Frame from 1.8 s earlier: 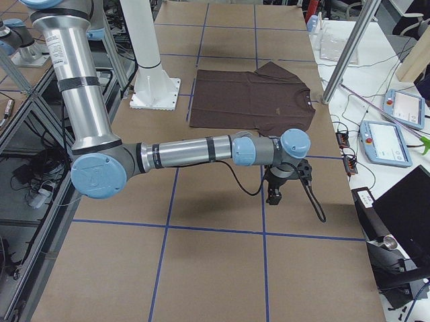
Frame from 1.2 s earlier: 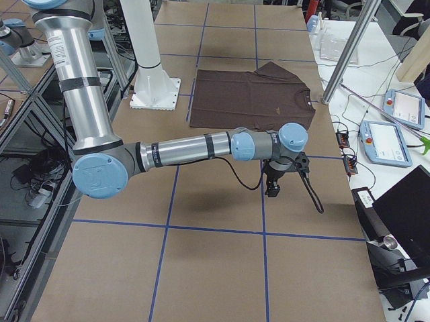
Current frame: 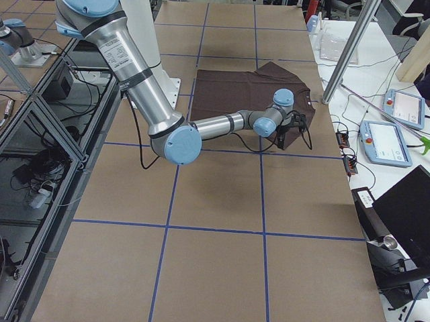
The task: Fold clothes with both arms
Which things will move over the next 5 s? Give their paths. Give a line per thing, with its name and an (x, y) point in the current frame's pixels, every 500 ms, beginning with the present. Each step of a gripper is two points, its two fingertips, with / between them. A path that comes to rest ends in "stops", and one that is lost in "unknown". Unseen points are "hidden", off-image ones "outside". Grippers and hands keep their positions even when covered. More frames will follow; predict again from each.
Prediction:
robot's right gripper: (281, 135)/(280, 148) (284, 138)/(283, 148) (285, 142)/(284, 151) (284, 145)/(283, 150) (283, 146)/(283, 146) (284, 147)/(284, 147) (285, 145)/(283, 151) (285, 144)/(283, 153) (285, 146)/(283, 153) (285, 144)/(284, 149) (286, 141)/(286, 142)

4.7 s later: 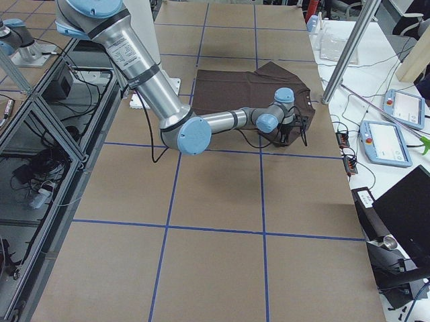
robot's left gripper: outside/(253, 1) outside/(252, 1) outside/(251, 1) outside/(251, 1) (255, 17)/(253, 21) (259, 41)/(260, 46) (265, 51)/(268, 57) (268, 57)/(271, 64) (269, 61)/(271, 66) (270, 62)/(271, 66) (271, 64)/(271, 65)
robot's right gripper: (286, 142)/(285, 146) (286, 136)/(286, 136) (285, 111)/(285, 112) (281, 100)/(280, 103) (274, 86)/(269, 97) (273, 92)/(267, 106) (271, 96)/(266, 111) stops

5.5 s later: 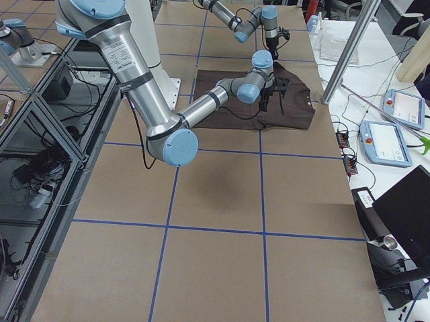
robot's left gripper: (274, 65)/(274, 65) (275, 74)/(275, 74) (274, 80)/(275, 81) (251, 76)/(255, 78) (241, 67)/(245, 68) (240, 67)/(244, 68) (240, 67)/(244, 68) (240, 67)/(244, 68) (239, 66)/(244, 68) (214, 63)/(219, 65) (199, 65)/(203, 70)
robot's right gripper: (270, 96)/(265, 111) (270, 97)/(265, 112) (268, 96)/(263, 110) (249, 97)/(243, 111) (212, 102)/(205, 114) (200, 114)/(193, 124) (198, 119)/(191, 128) (195, 124)/(191, 128) (189, 124)/(189, 124) (188, 119)/(188, 119) (187, 119)/(187, 119)

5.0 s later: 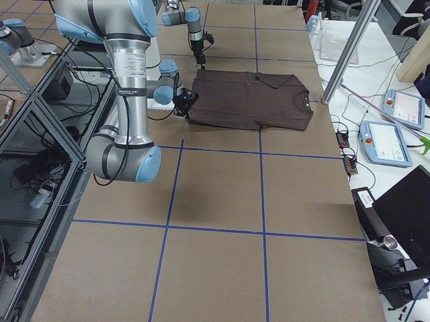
dark brown T-shirt: (250, 99) (250, 99) (250, 99) (249, 99) (243, 99) (237, 99) (242, 98) (250, 98) (257, 98) (263, 99) (264, 100)
robot's left gripper: (200, 65)/(204, 70) (197, 66)/(201, 72) (197, 68)/(200, 72) (197, 69)/(200, 72) (198, 71)/(198, 71) (188, 62)/(188, 62) (196, 59)/(196, 59) (231, 58)/(231, 58) (258, 59)/(258, 59) (272, 66)/(272, 66) (274, 67)/(275, 68)
robot's right gripper: (187, 119)/(187, 119) (187, 119)/(187, 119) (187, 119)/(187, 119) (187, 119)/(187, 119) (187, 119)/(187, 119) (179, 114)/(179, 114) (191, 108)/(191, 108) (236, 109)/(236, 109) (267, 115)/(267, 115) (280, 125)/(280, 126) (285, 124)/(285, 125)

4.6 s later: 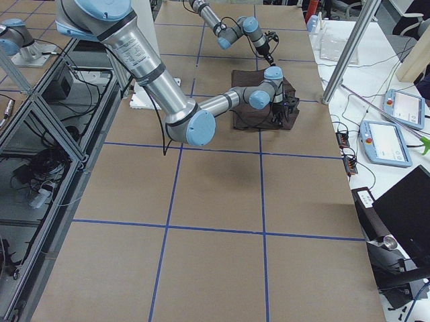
dark brown T-shirt: (264, 99) (264, 100) (265, 100) (265, 100) (265, 100) (265, 100) (265, 100) (256, 102) (218, 113) (212, 113) (206, 113)
robot's left gripper: (273, 67)/(273, 67) (274, 66)/(276, 68) (274, 63)/(277, 66) (272, 58)/(275, 61) (271, 58)/(274, 61) (271, 58)/(274, 61) (271, 58)/(274, 61) (271, 58)/(274, 61) (266, 62)/(269, 64) (251, 59)/(254, 60) (224, 66)/(228, 68)
robot's right gripper: (281, 126)/(280, 126) (286, 124)/(286, 124) (289, 113)/(283, 123) (258, 111)/(249, 123) (242, 121)/(233, 131) (238, 123)/(232, 131) (235, 125)/(235, 126) (224, 117)/(224, 118) (177, 103)/(177, 103) (167, 97)/(162, 104) (195, 91)/(185, 104)

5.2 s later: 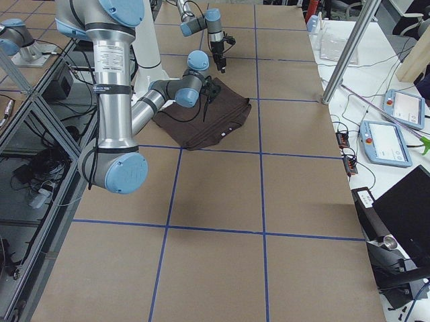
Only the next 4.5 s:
dark brown T-shirt: (203, 113) (203, 113) (203, 113) (213, 108) (227, 103) (242, 96) (249, 96) stops
robot's left gripper: (220, 71)/(224, 73) (215, 76)/(218, 79) (212, 79)/(216, 83) (214, 82)/(216, 83) (231, 74)/(231, 74) (270, 71)/(270, 71) (283, 69)/(285, 70) (268, 60)/(273, 60) stops
robot's right gripper: (203, 93)/(192, 106) (206, 97)/(195, 109) (206, 97)/(195, 109) (206, 96)/(195, 109) (206, 94)/(196, 107) (209, 92)/(199, 104) (224, 89)/(215, 102) (228, 92)/(222, 103) (221, 96)/(218, 106) (216, 103)/(215, 112)

